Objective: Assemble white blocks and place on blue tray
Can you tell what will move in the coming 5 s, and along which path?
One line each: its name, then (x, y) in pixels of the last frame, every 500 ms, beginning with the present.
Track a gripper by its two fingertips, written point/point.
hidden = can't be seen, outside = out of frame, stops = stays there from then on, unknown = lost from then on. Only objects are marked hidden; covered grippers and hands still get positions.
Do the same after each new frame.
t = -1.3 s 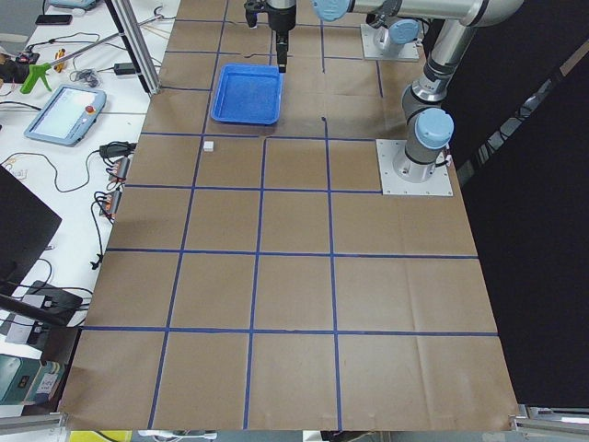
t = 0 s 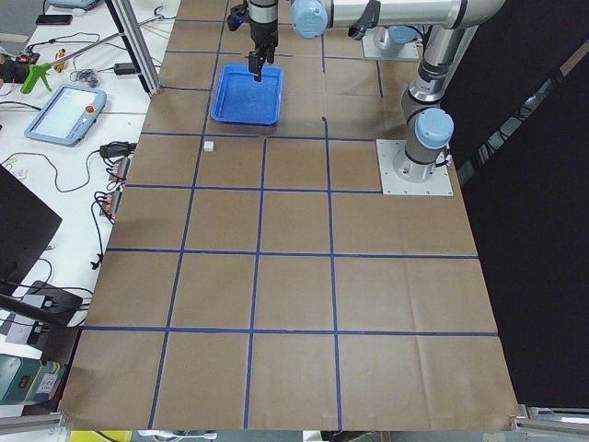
white block: (209, 146) (209, 146) (209, 146) (209, 146) (209, 146) (209, 146) (207, 144) (204, 139) (209, 130) (232, 101) (238, 95)
robot's left gripper: (261, 79)/(272, 62) (231, 97)/(251, 86) (208, 112)/(232, 108) (195, 123)/(219, 123) (189, 136)/(211, 139) (195, 144)/(217, 146) (200, 146)/(220, 147) (202, 145)/(211, 146) (208, 126)/(217, 126) (232, 102)/(240, 102) (242, 95)/(250, 96)
robot's right gripper: outside outside outside outside outside outside outside (260, 11)/(242, 11) (262, 19)/(245, 20) (264, 23)/(246, 24) (263, 25)/(249, 26)

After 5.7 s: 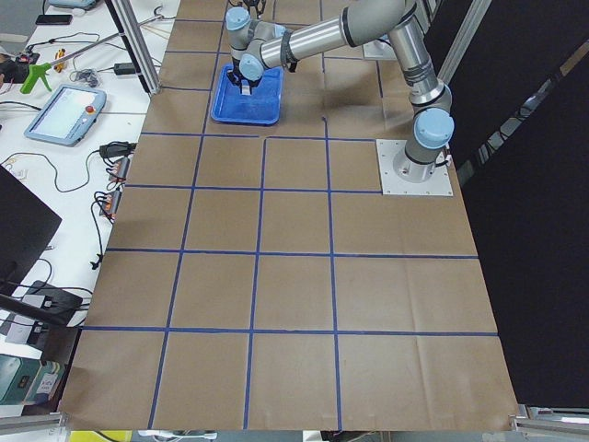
white block: hidden (250, 12) hidden hidden hidden hidden (245, 73) (247, 77) (251, 84) stops
robot's left gripper: (246, 95)/(254, 96) (245, 97)/(257, 98) (240, 90)/(258, 92) (239, 74)/(259, 75) (250, 59)/(272, 56) (261, 51)/(284, 41) (274, 52)/(287, 36) (279, 55)/(285, 37) (281, 55)/(285, 39) (287, 58)/(288, 41) (288, 58)/(289, 41)
robot's right gripper: (258, 24)/(251, 24) (255, 13)/(247, 13) (256, 9)/(248, 8) (257, 17)/(249, 16) (252, 34)/(245, 33) (248, 57)/(241, 56) (250, 74)/(243, 73) (251, 85)/(243, 84) (254, 90)/(247, 89) (260, 93)/(252, 92) (258, 92)/(251, 91)

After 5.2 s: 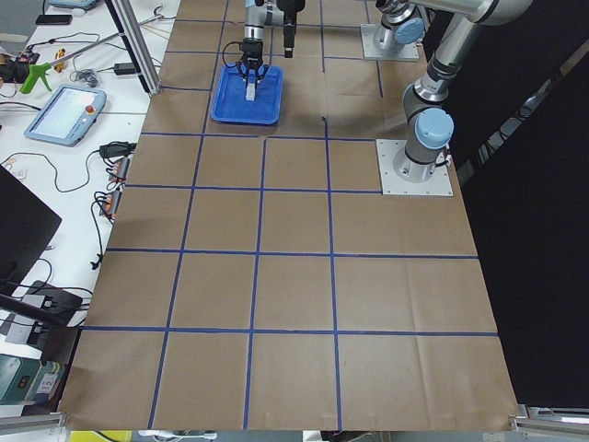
robot's right gripper: (256, 91)/(248, 90) (256, 91)/(248, 90) (256, 91)/(248, 90) (256, 91)/(248, 91) (257, 93)/(249, 92) (257, 93)/(249, 92) (257, 93)/(249, 92) (259, 93)/(248, 92) (261, 92)/(246, 91) (261, 90)/(244, 89) (263, 76)/(244, 74)

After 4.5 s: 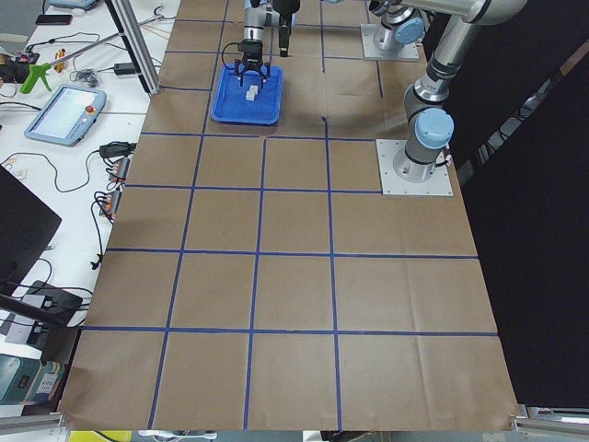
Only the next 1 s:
robot's right gripper: (262, 90)/(244, 88) (264, 74)/(244, 71) (268, 31)/(254, 24)

